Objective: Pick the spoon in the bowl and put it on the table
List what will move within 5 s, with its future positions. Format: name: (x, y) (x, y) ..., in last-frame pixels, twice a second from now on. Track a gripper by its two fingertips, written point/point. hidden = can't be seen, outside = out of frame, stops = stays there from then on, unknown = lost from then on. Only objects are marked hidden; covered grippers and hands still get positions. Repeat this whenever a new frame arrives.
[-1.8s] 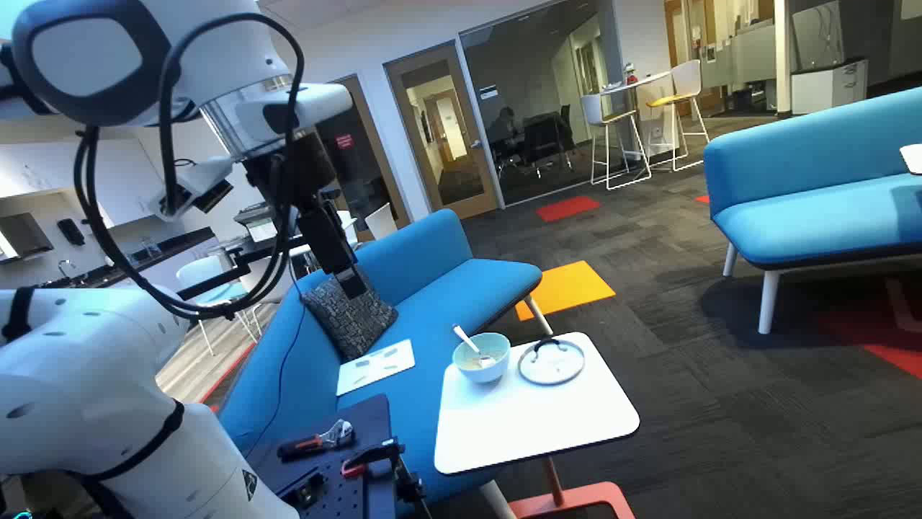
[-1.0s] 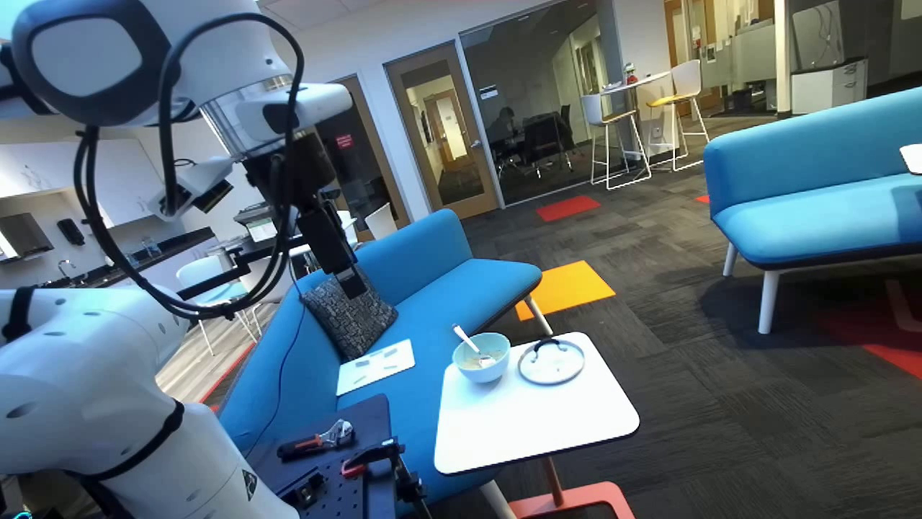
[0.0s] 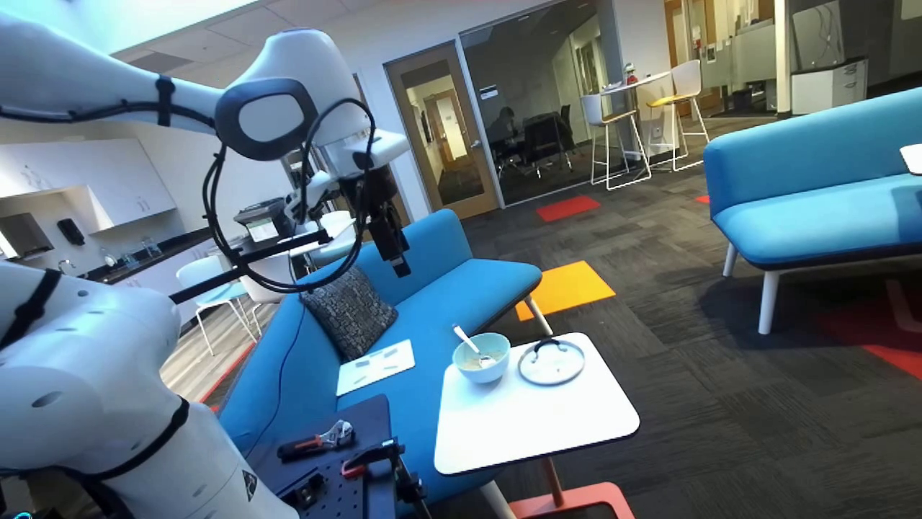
gripper: (407, 273)/(405, 250) (418, 275)/(418, 254) (425, 289)/(438, 262) (441, 301)/(464, 274) (445, 312)/(471, 292) (446, 315)/(473, 295) (436, 329)/(465, 313) (431, 323)/(459, 308) (443, 332)/(470, 317) (444, 341)/(471, 328) (451, 340)/(467, 333)

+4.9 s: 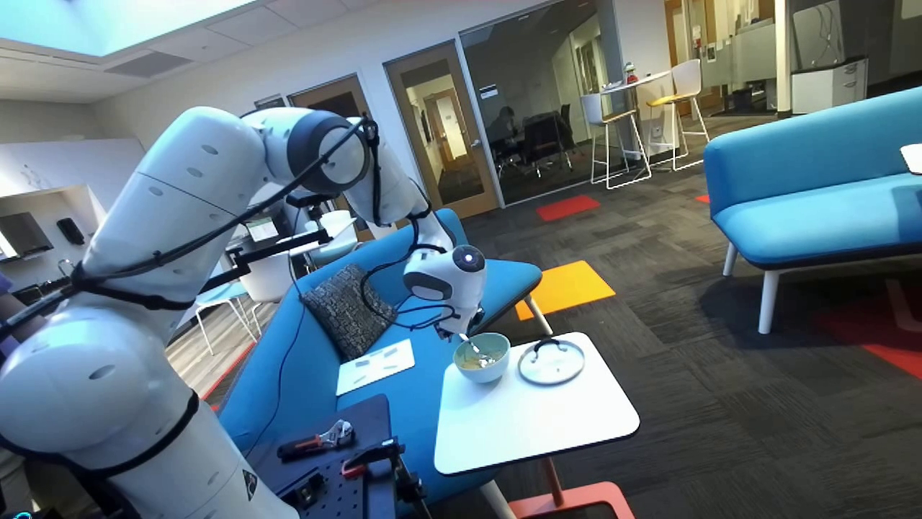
metal spoon: (474, 347) (475, 347) (477, 347) (482, 344) (478, 343) hidden hidden hidden hidden hidden (465, 307)
gripper: (450, 340)/(467, 332) (456, 338)/(462, 336) (461, 334)/(466, 331) (467, 318)/(472, 315) (453, 315)/(459, 312) (447, 305)/(452, 302) (438, 293)/(444, 289) (435, 290)/(440, 286) (432, 296)/(437, 291) (411, 295)/(414, 289) (426, 305)/(428, 299)

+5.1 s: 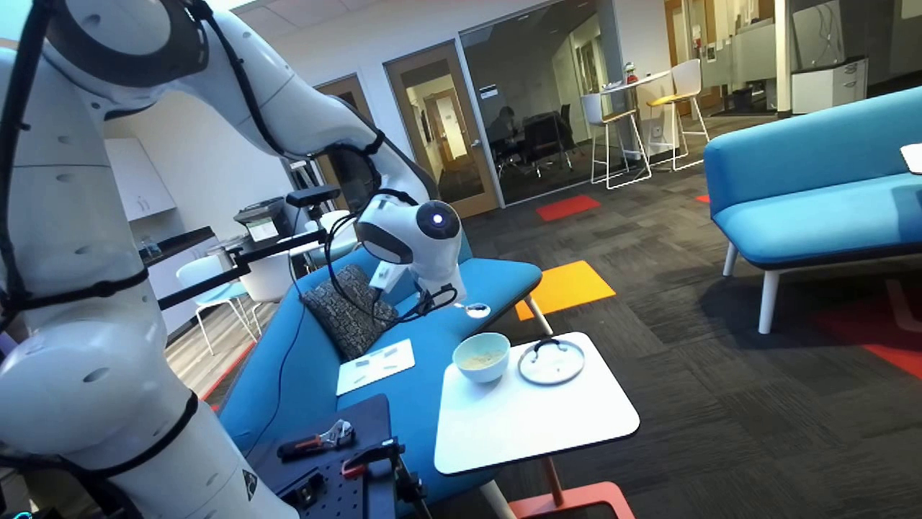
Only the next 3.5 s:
metal spoon: (465, 307) (491, 318) (506, 336) (525, 363) (529, 380) (533, 398) (534, 407) (533, 408)
gripper: (429, 307)/(432, 301) (462, 330)/(463, 324) (470, 344)/(472, 339) (500, 381)/(500, 375) (503, 399)/(502, 393) (503, 412)/(503, 407) (502, 422)/(502, 405) (479, 406)/(483, 379)

